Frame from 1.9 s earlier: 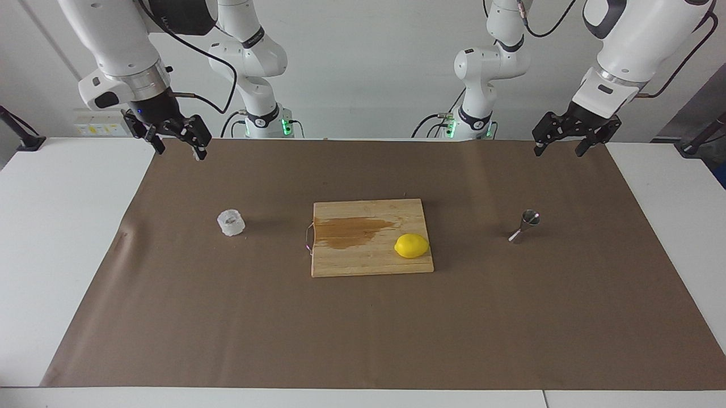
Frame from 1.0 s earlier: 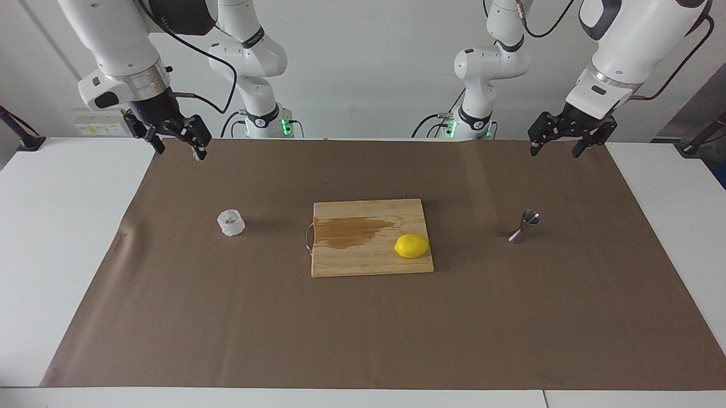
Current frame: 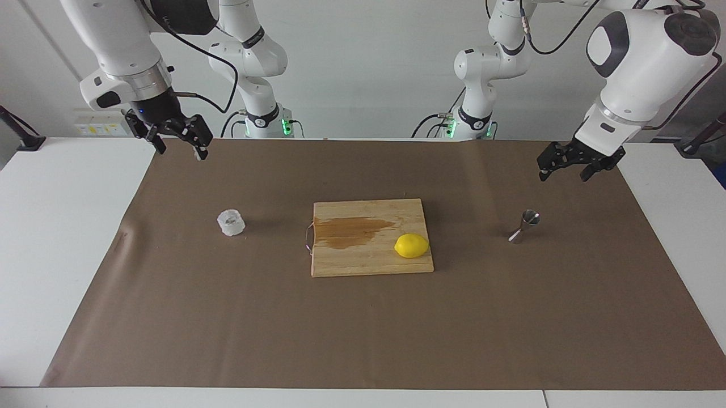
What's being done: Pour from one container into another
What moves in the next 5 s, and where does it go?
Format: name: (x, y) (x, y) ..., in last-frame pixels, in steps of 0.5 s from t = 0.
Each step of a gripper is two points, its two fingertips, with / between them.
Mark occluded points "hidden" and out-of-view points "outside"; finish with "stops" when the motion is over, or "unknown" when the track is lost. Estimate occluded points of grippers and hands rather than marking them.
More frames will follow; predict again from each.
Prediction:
robot's left gripper: (545, 177)/(584, 177) (564, 206)/(598, 202) (560, 207)/(578, 196) (551, 218)/(545, 195) (554, 225)/(535, 199) (546, 226)/(524, 201) (543, 230)/(520, 205) (544, 230)/(522, 208) (540, 229)/(523, 212) (537, 227)/(525, 214) (545, 224)/(531, 209)

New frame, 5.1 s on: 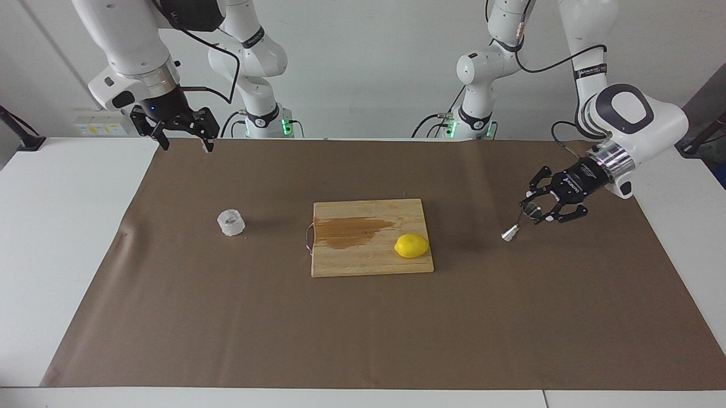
metal jigger: (521, 223) (474, 218) (416, 217) (366, 213) (345, 209) (338, 220) stops
robot's left gripper: (538, 222)/(524, 207) (489, 217)/(478, 199) (428, 219)/(417, 202) (371, 211)/(358, 198) (351, 206)/(338, 194) (346, 220)/(332, 209) (346, 226)/(333, 215) (354, 228)/(330, 207) (351, 214)/(325, 192) (359, 222)/(337, 197) (389, 236)/(375, 210)
robot's right gripper: (168, 147)/(210, 148) (168, 147)/(210, 148) (168, 147)/(210, 148) (168, 147)/(210, 148) (168, 147)/(210, 148) (168, 147)/(210, 148) (170, 146)/(212, 148) (170, 149)/(211, 147) (163, 163)/(203, 150) (178, 182)/(206, 159) (200, 205)/(215, 179)

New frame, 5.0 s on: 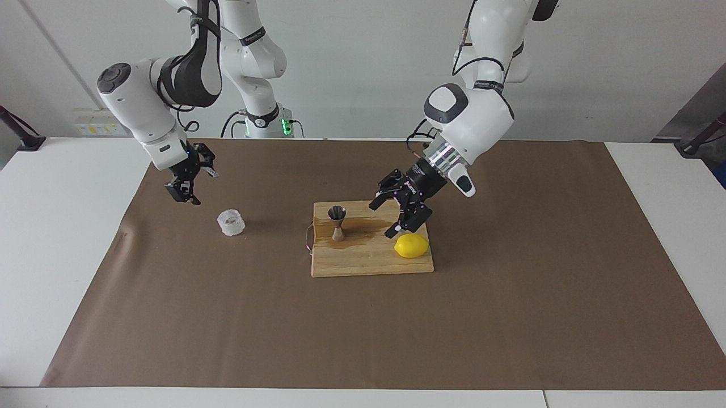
small translucent white cup: (231, 222) (231, 222) (231, 222) (231, 222) (231, 222) (231, 222) (231, 222) (232, 222) (232, 222) (241, 221) (263, 218)
robot's left gripper: (388, 236)/(373, 210) (405, 240)/(401, 217) (428, 245)/(437, 226) (460, 240)/(486, 228) (518, 224)/(553, 222) (527, 193)/(566, 193) (527, 176)/(565, 176) (530, 164)/(568, 164) stops
robot's right gripper: (199, 204)/(214, 178) (205, 224)/(218, 198) (212, 232)/(225, 207) (218, 233)/(230, 208) (223, 234)/(235, 209) (229, 236)/(241, 211) (228, 236)/(240, 212) (229, 236)/(240, 212) (233, 232)/(240, 219) (242, 232)/(248, 219) (264, 231)/(270, 217)

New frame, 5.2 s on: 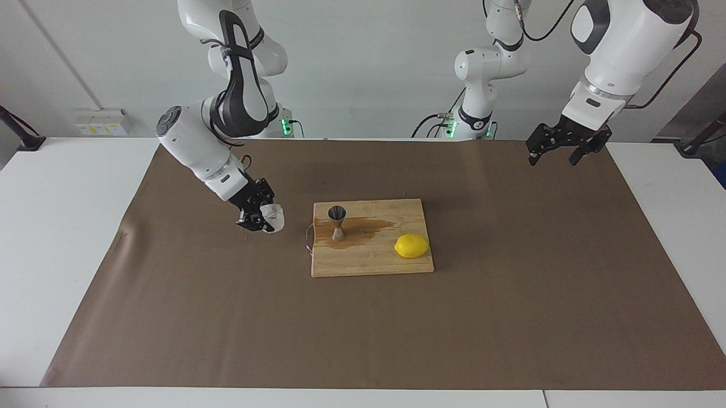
small translucent white cup: (271, 218) (291, 214) (304, 214) (312, 220) (314, 219) (315, 211) stops
robot's right gripper: (272, 230)/(277, 216) (289, 227)/(293, 213) (303, 226)/(307, 212) (313, 231)/(316, 218) (315, 229)/(315, 217) (316, 220)/(316, 208) stops

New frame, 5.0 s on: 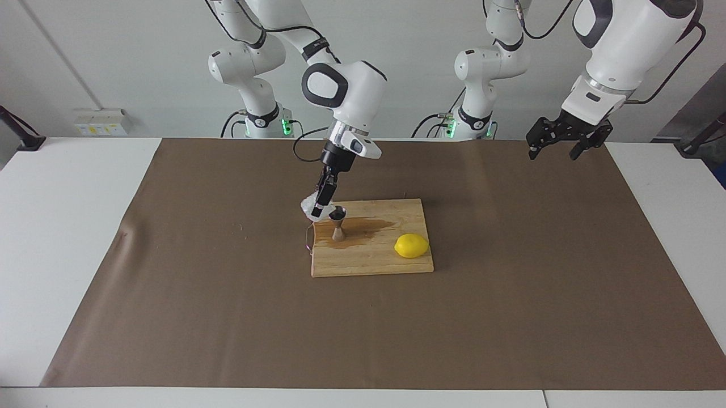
small translucent white cup: (316, 206) (316, 206) (317, 207) (320, 208) (319, 209) (311, 211) (298, 214) (275, 218) (252, 220) (239, 220) (235, 223)
robot's right gripper: (315, 216)/(316, 208) (315, 215)/(316, 208) (315, 215)/(316, 208) (318, 215)/(320, 208) (315, 218)/(320, 210) (309, 220)/(316, 210) (295, 226)/(302, 213) (267, 231)/(274, 216) (252, 232)/(257, 217) (241, 232)/(246, 217) (237, 235)/(242, 221)

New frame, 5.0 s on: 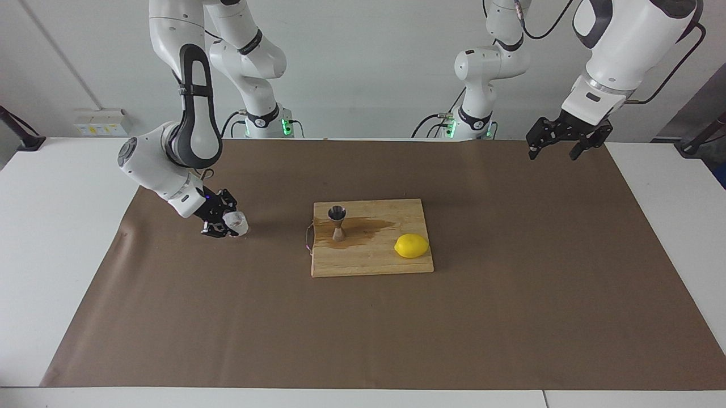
robot's right gripper: (237, 235)/(242, 221) (232, 240)/(241, 215) (228, 230)/(242, 204) (193, 222)/(219, 196) (186, 210)/(223, 189) (178, 178)/(222, 172) (183, 158)/(225, 161) (195, 150)/(235, 155) (193, 150)/(233, 155) (192, 150)/(232, 155) (186, 151)/(226, 155)

